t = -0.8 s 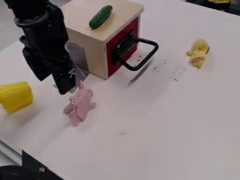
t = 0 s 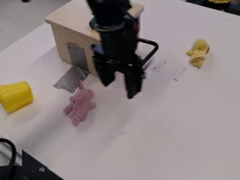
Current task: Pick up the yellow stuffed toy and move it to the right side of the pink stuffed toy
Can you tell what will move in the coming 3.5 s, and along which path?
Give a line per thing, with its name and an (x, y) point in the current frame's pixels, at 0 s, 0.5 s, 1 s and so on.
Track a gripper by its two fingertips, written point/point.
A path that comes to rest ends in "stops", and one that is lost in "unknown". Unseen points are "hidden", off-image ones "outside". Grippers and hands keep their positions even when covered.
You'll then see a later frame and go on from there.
yellow stuffed toy: (198, 53) (198, 53) (198, 53) (198, 53) (198, 54) (190, 60) (155, 77) (127, 91)
black robot gripper: (106, 85)/(131, 98) (133, 75)/(157, 87) (159, 65)/(183, 76) (186, 55)/(209, 65) (190, 59)/(206, 66) (182, 68)/(191, 72) (148, 84)/(155, 89) (120, 97)/(127, 103)

